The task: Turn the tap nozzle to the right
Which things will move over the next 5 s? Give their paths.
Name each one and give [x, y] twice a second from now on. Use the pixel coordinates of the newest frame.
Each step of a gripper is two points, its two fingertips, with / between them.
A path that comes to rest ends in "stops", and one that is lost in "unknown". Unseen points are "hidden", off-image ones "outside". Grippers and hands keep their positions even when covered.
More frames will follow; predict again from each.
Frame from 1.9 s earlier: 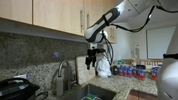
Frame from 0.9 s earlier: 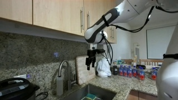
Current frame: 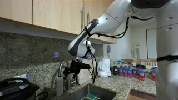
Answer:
gripper: [73, 78]/[65, 79] [67, 72]/[57, 71] [74, 71]/[66, 70] [71, 72]/[63, 71] [81, 75]/[73, 73] [82, 83]/[72, 83] [79, 80]/[68, 82] [66, 65]/[54, 67] [65, 61]/[54, 63] [65, 66]/[55, 68] [59, 68]/[49, 70]

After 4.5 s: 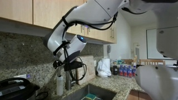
gripper: [66, 66]/[56, 68] [60, 68]/[49, 71] [61, 65]/[50, 66] [63, 64]/[53, 66] [65, 64]/[55, 66] [67, 67]/[56, 68] [70, 69]/[60, 70] [67, 71]/[57, 72] [66, 71]/[57, 72] [66, 72]/[57, 73] [67, 71]/[58, 72]

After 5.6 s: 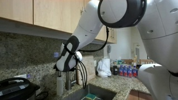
curved steel tap nozzle: [66, 72] [67, 72] [70, 72] [72, 71] [73, 71] [74, 71] stops
gripper: [68, 71]/[59, 71] [71, 72]/[62, 71] [78, 70]/[70, 69] [84, 70]/[76, 69] [87, 70]/[79, 69] [89, 70]/[81, 69] [88, 71]/[80, 70] [89, 71]/[82, 70] [93, 68]/[85, 67] [95, 66]/[87, 66] [94, 65]/[88, 65]

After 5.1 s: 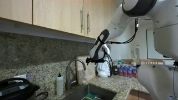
gripper: [95, 64]/[88, 65] [95, 66]/[88, 66] [92, 67]/[85, 67] [87, 66]/[80, 68] [88, 64]/[81, 66] [89, 63]/[83, 65] [89, 63]/[83, 65] stops

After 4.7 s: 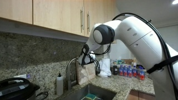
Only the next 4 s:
gripper: [88, 64]/[82, 65] [89, 65]/[83, 66] [92, 64]/[86, 65] [93, 65]/[87, 66] [99, 66]/[94, 67] [101, 65]/[96, 67] [99, 64]/[94, 66] [99, 63]/[93, 65] [100, 62]/[93, 63]

